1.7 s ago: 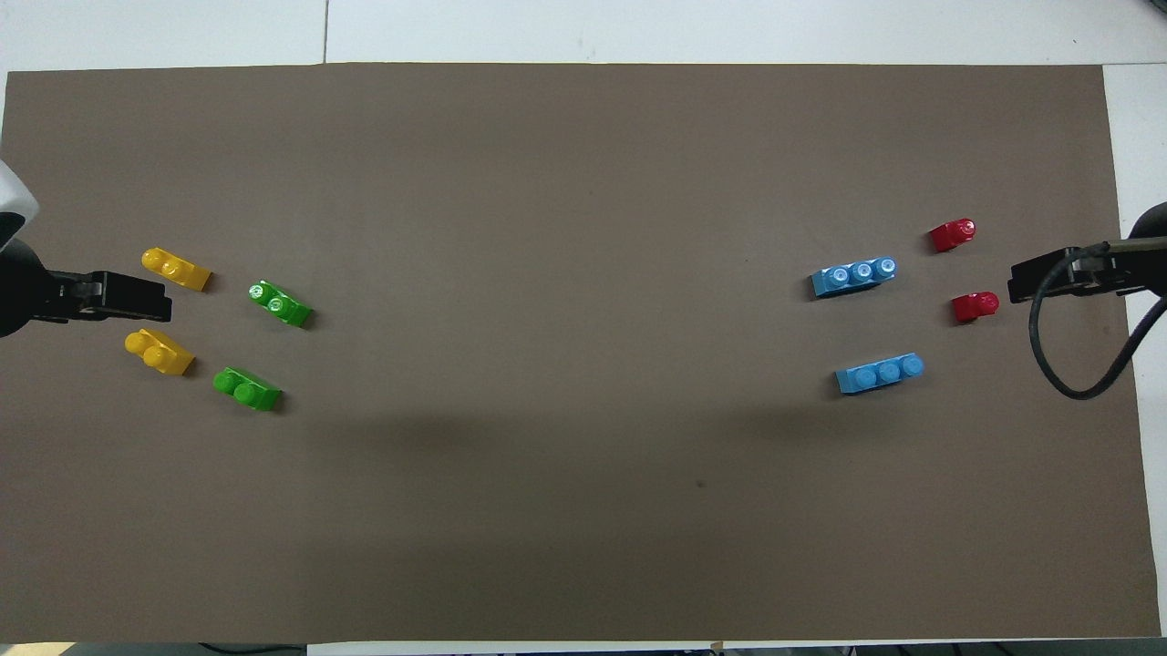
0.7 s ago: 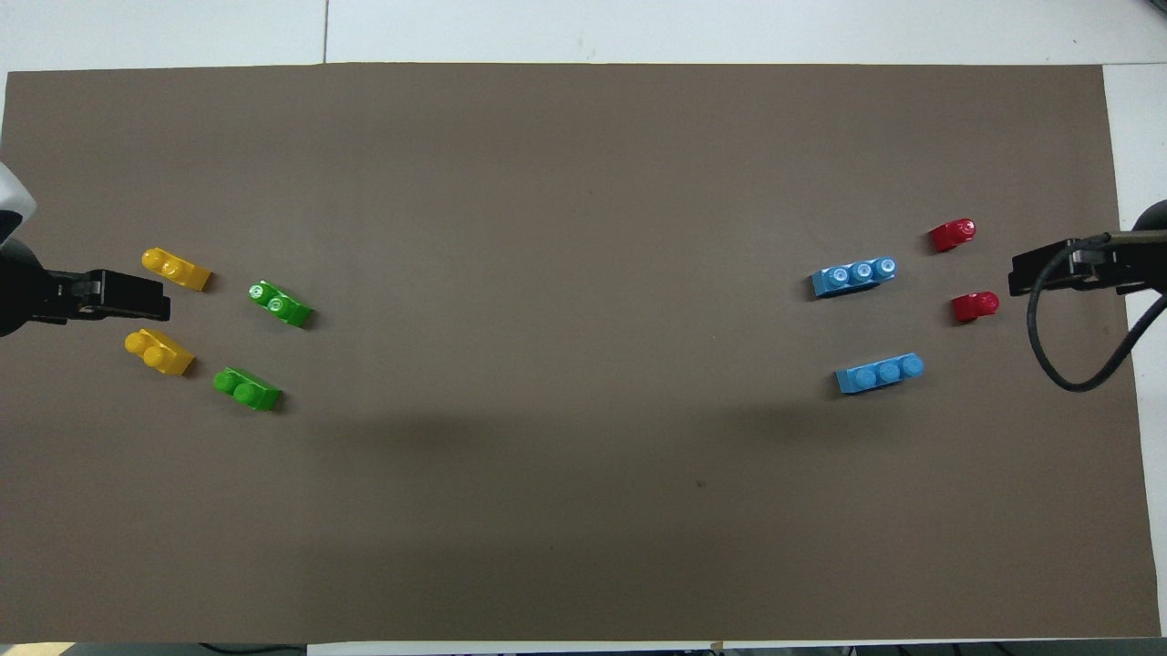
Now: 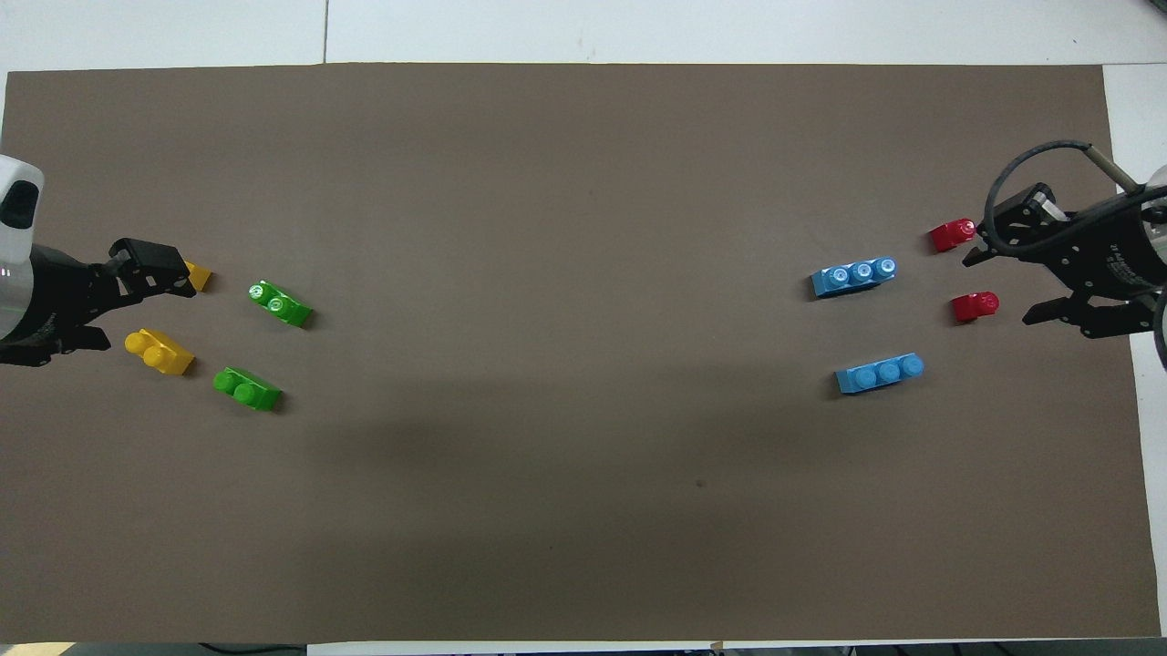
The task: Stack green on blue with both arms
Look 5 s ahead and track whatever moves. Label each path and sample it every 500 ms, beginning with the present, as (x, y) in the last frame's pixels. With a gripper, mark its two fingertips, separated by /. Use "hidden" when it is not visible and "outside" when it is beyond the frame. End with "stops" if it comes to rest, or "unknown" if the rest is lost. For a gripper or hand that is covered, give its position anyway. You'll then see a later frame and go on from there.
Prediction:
green brick: (279, 302) (279, 302) (279, 302) (279, 302) (279, 302) (279, 302) (279, 302) (279, 302) (279, 300) (280, 295) (309, 264)
long blue brick: (853, 277) (853, 277) (853, 277) (853, 277) (853, 277) (853, 277) (853, 277) (853, 277) (801, 246) (736, 218) (574, 259)
robot's left gripper: (181, 286)/(101, 335) (203, 279)/(151, 350) (239, 277)/(197, 342) (258, 274)/(220, 334) (262, 266)/(227, 323) (274, 262)/(241, 317) (276, 262)/(243, 317) (278, 271)/(251, 316) (274, 284)/(262, 305) (273, 274)/(261, 294) (299, 244)/(293, 269)
robot's right gripper: (1031, 312)/(973, 259) (993, 301)/(963, 237) (939, 284)/(919, 226) (920, 266)/(901, 213) (906, 267)/(887, 215) (896, 279)/(877, 229) (884, 291)/(867, 243) (879, 287)/(867, 252) (864, 266)/(857, 244) (760, 226)/(756, 200) (586, 283)/(586, 258)

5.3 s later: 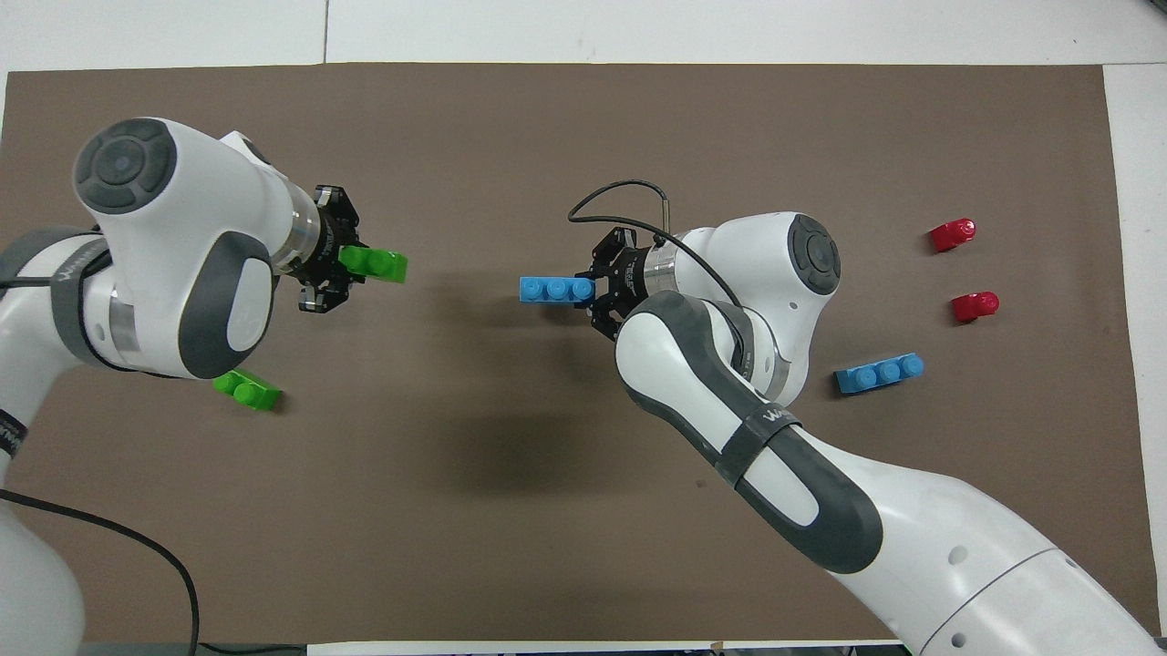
green brick: (372, 264) (464, 288) (527, 313) (539, 312) (541, 307) (545, 309) (552, 317) stops
long blue brick: (556, 290) (571, 306) (571, 312) (567, 318) stops
robot's left gripper: (355, 248)/(351, 274) (450, 276)/(448, 302) (505, 298)/(505, 325) (518, 296)/(518, 322) (520, 289)/(520, 314) (523, 292)/(522, 317) (535, 303)/(534, 327) (534, 302)/(531, 334) (516, 280)/(507, 347) (419, 240)/(393, 309) (329, 231)/(274, 286)
robot's right gripper: (580, 302)/(580, 278) (595, 319)/(595, 296) (595, 322)/(596, 298) (592, 330)/(593, 307) (590, 332)/(591, 309) (591, 332)/(592, 309) (591, 333)/(592, 310) (591, 333)/(592, 310) (594, 342)/(595, 303) (614, 338)/(617, 280) (724, 303)/(714, 237)

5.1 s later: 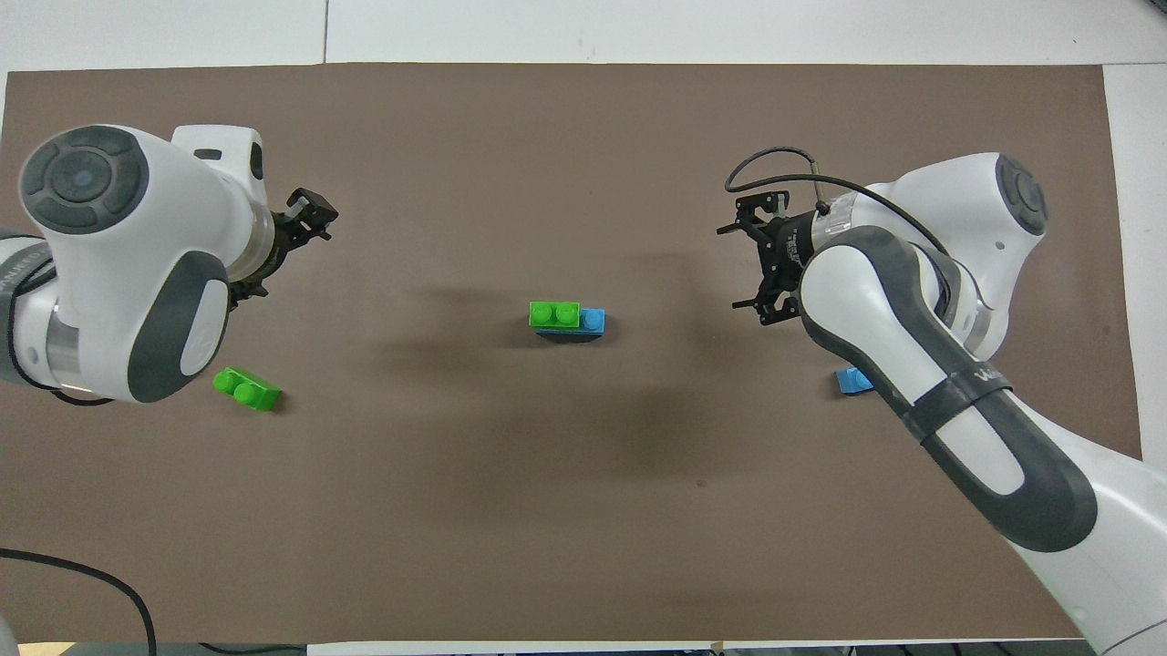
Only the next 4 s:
robot's left gripper: (316, 232)/(258, 284) (210, 244)/(130, 274) (153, 285)/(58, 295) (152, 295)/(55, 304) (156, 296)/(60, 301) (164, 286)/(71, 297) stops
robot's right gripper: (741, 299)/(726, 233) (894, 255)/(839, 212) (1003, 246)/(921, 234) (1077, 306)/(979, 305) (1079, 308)/(980, 306) (1095, 306)/(993, 306) stops

